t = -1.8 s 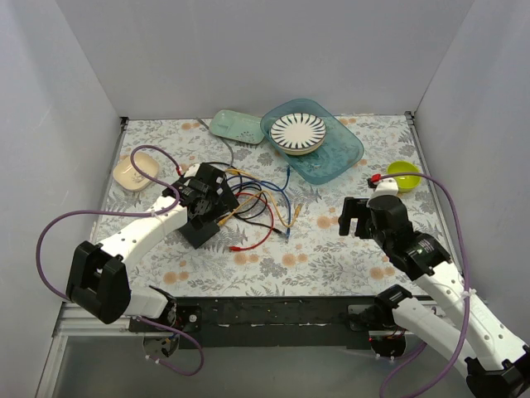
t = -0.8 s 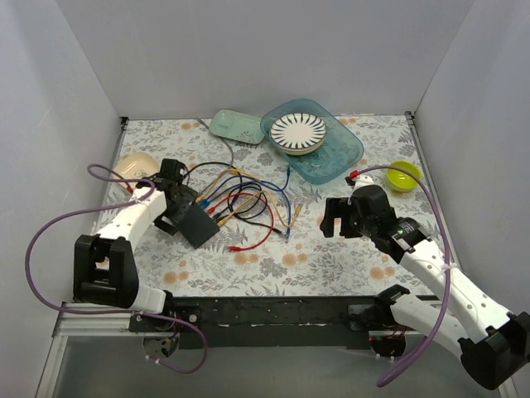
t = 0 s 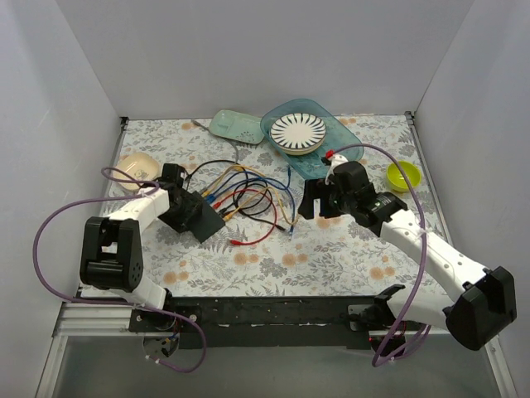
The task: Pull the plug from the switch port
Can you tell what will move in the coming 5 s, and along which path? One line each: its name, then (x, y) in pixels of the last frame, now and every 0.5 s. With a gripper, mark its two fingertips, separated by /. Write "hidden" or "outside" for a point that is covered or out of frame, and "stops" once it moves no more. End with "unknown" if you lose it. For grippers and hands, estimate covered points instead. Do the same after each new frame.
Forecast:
black network switch: (200, 216) (212, 216) (211, 218) (210, 221) (205, 219) (200, 216) (200, 216) (201, 217) (221, 202) (236, 190) (244, 185)
grey network cable: (229, 150) (236, 151) (238, 153) (240, 155) (250, 162) (261, 169) (261, 169) (281, 204) (284, 257) (276, 276) (270, 280)
yellow network cable: (258, 181) (269, 177) (270, 181) (271, 185) (268, 197) (265, 209) (265, 209) (261, 231) (258, 245) (255, 248) (253, 249)
yellow network cable: (263, 202) (272, 199) (271, 203) (270, 206) (265, 231) (259, 256) (259, 256) (247, 271) (236, 274) (219, 257) (205, 242)
blue network cable: (253, 178) (263, 177) (263, 180) (263, 184) (269, 203) (274, 222) (274, 222) (268, 245) (262, 267) (247, 268) (235, 264)
blue network cable: (264, 188) (273, 186) (273, 190) (272, 194) (274, 217) (277, 240) (277, 240) (266, 260) (254, 273) (241, 279) (232, 282)
red network cable: (256, 214) (262, 211) (262, 216) (262, 222) (251, 237) (239, 253) (239, 255) (230, 264) (221, 254) (215, 240) (212, 232)
black network cable: (248, 197) (257, 193) (257, 198) (257, 204) (253, 215) (248, 226) (248, 226) (245, 238) (241, 250) (239, 248) (238, 244)
robot's left gripper: (188, 229)/(199, 214) (200, 230)/(210, 221) (199, 243)/(212, 232) (209, 260)/(221, 249) (212, 262)/(223, 250) (199, 245)/(210, 232) (199, 265)/(209, 252) (205, 263)/(215, 249) (213, 250)/(225, 238) (225, 213)/(237, 203) (202, 198)/(215, 186)
robot's right gripper: (298, 210)/(322, 206) (256, 183)/(267, 180) (248, 197)/(253, 196) (244, 211)/(251, 208) (236, 243)/(242, 239) (244, 185)/(251, 182) (248, 184)/(251, 184) (247, 222)/(249, 221) (263, 251)/(266, 250) (251, 263)/(253, 262) (276, 212)/(281, 210)

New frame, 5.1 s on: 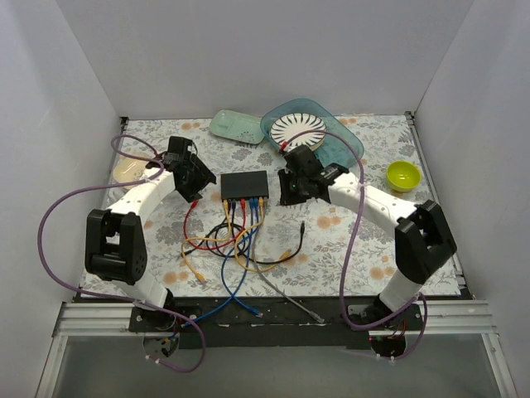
black network switch: (244, 185) (244, 185) (240, 186) (240, 186) (240, 186) (240, 186) (242, 212) (243, 220) (244, 223) (251, 227) (250, 219)
grey network cable: (270, 280) (270, 280) (265, 280) (265, 280) (265, 280) (265, 280) (265, 308) (264, 312) (263, 313) (268, 317) (273, 310)
yellow network cable: (253, 249) (253, 249) (244, 250) (244, 250) (244, 250) (244, 250) (236, 279) (230, 287) (227, 289) (231, 293) (243, 286)
yellow network cable: (205, 242) (205, 242) (198, 240) (198, 240) (198, 240) (198, 240) (191, 261) (188, 267) (187, 269) (195, 273) (206, 271)
blue network cable: (235, 264) (235, 264) (229, 265) (229, 265) (229, 265) (229, 265) (218, 289) (209, 300) (205, 305) (208, 308) (222, 299)
blue network cable: (232, 282) (232, 282) (229, 284) (229, 284) (229, 284) (229, 284) (222, 306) (215, 309) (211, 309) (215, 310) (226, 308)
red network cable: (212, 232) (212, 232) (208, 233) (208, 233) (208, 233) (208, 233) (202, 254) (199, 259) (198, 260) (205, 265) (213, 265)
black network cable: (238, 244) (238, 244) (232, 243) (232, 243) (232, 243) (232, 243) (225, 268) (221, 275) (219, 278) (226, 282) (239, 279)
robot's left gripper: (201, 196)/(214, 184) (204, 223)/(215, 211) (212, 217)/(227, 203) (204, 213)/(223, 191) (201, 214)/(216, 191) (205, 219)/(218, 197) (207, 230)/(222, 210) (204, 239)/(221, 220) (212, 228)/(220, 218) (224, 233)/(231, 223) (226, 233)/(235, 222)
robot's right gripper: (280, 204)/(284, 203) (270, 210)/(270, 210) (254, 237)/(254, 237) (265, 173)/(265, 173) (254, 170)/(254, 170) (248, 166)/(248, 166) (258, 201)/(258, 201) (273, 203)/(273, 203) (290, 234)/(290, 234) (276, 239)/(276, 239) (275, 217)/(275, 217)

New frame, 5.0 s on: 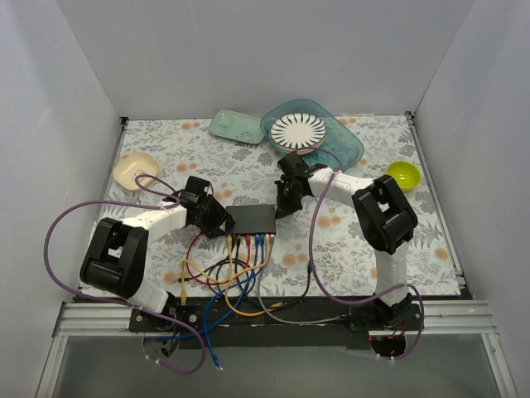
robot's left gripper: (226, 233)/(235, 222) (223, 227)/(237, 211) (228, 214)/(243, 195) (234, 212)/(250, 189) (243, 211)/(261, 193) (251, 217)/(263, 206) (250, 227)/(261, 217) (252, 228)/(262, 218) (252, 228)/(263, 218) (256, 234)/(266, 224) (261, 230)/(269, 220)
robot's right gripper: (275, 217)/(275, 217) (286, 203)/(289, 203) (297, 227)/(315, 226) (294, 220)/(317, 220) (283, 222)/(304, 222) (283, 239)/(291, 242) (269, 231)/(275, 235) (272, 230)/(276, 232) stops

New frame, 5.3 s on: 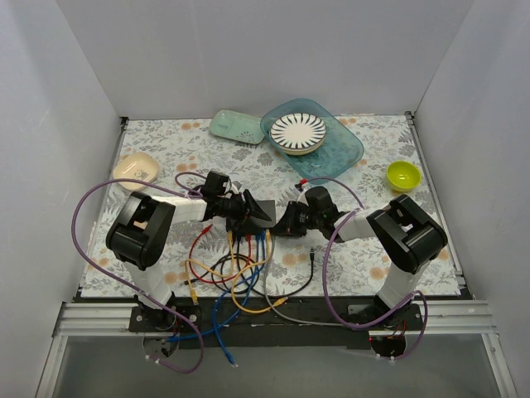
black network switch: (251, 216) (253, 218) (254, 218) (254, 217) (257, 216) (258, 210) (257, 209) (256, 208) stops
grey network cable: (279, 308) (282, 308) (282, 308) (282, 308) (284, 308) (288, 305) (288, 304) (287, 304) (287, 304) (288, 309) (293, 310)
yellow network cable: (210, 268) (210, 269) (210, 269) (210, 269) (210, 266) (213, 261) (214, 260) (213, 260) stops
blue network cable: (231, 306) (231, 307) (231, 307) (231, 307) (232, 305) (234, 300) (234, 299) (234, 298) stops
red network cable: (217, 263) (217, 264) (217, 264) (217, 264) (219, 261) (221, 257) (221, 256) (220, 255) stops
black network cable: (243, 274) (243, 274) (243, 274) (243, 274) (243, 272) (246, 265) (246, 265) (245, 264) stops
robot's left gripper: (261, 230)/(270, 219) (262, 231)/(271, 220) (263, 235)/(275, 226) (264, 234)/(276, 224) (267, 234)/(277, 223) (268, 227)/(277, 216) (267, 226)/(277, 216) (265, 225)/(275, 215) (265, 225)/(275, 214) (267, 224)/(277, 213) (264, 220)/(274, 209)
robot's right gripper: (272, 233)/(273, 233) (274, 236)/(275, 237) (273, 236)/(275, 237) (275, 237)/(276, 237) (273, 241)/(277, 243) (281, 246)/(285, 250) (276, 224)/(280, 228) (275, 221)/(278, 225) (277, 223)/(278, 225) (277, 231)/(278, 232) (300, 228)/(303, 229)

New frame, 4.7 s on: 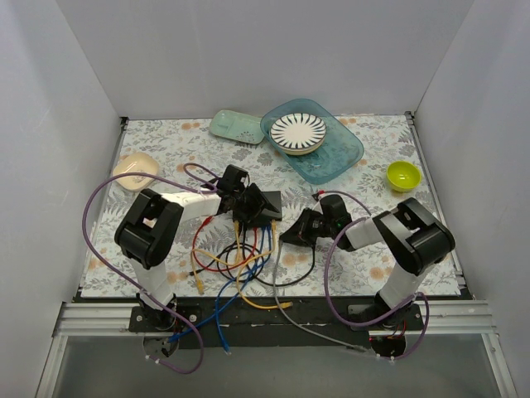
black network switch: (258, 206) (252, 205) (250, 204) (250, 203) (248, 203) stops
grey network cable: (289, 315) (296, 306) stops
robot's left gripper: (268, 222)/(277, 211) (256, 217)/(273, 201) (236, 207)/(250, 193) (219, 200)/(230, 185) (221, 212)/(233, 197) (237, 195)/(247, 180) (243, 205)/(251, 191) stops
robot's right gripper: (282, 237)/(283, 238) (292, 217)/(303, 221) (274, 223)/(280, 225) (269, 217)/(274, 220) (267, 215)/(273, 218) (264, 213)/(270, 217) (266, 216)/(271, 221) (261, 215)/(267, 219) (261, 213)/(264, 217) (263, 215)/(264, 217) (264, 218)/(264, 218)

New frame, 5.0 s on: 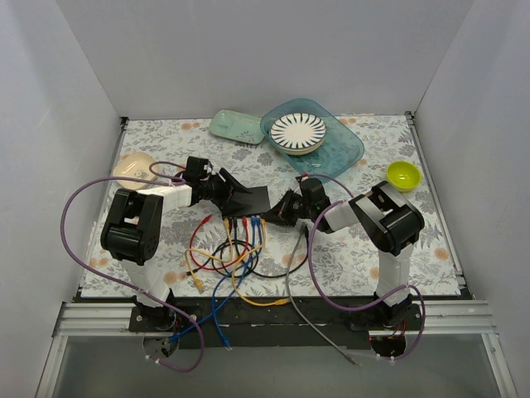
robot's left gripper: (243, 207)/(251, 193) (243, 207)/(251, 193) (243, 207)/(251, 193) (244, 208)/(251, 194) (244, 208)/(251, 194) (244, 209)/(251, 195) (244, 210)/(251, 196) (244, 211)/(251, 196) (244, 212)/(251, 197) (243, 213)/(250, 199) (243, 219)/(250, 205)
robot's right gripper: (264, 218)/(264, 218) (277, 232)/(277, 232) (272, 213)/(282, 217) (254, 217)/(262, 221) (255, 216)/(259, 220) (258, 214)/(260, 217) (259, 217)/(259, 217) (257, 218)/(261, 222) (254, 215)/(257, 219) stops

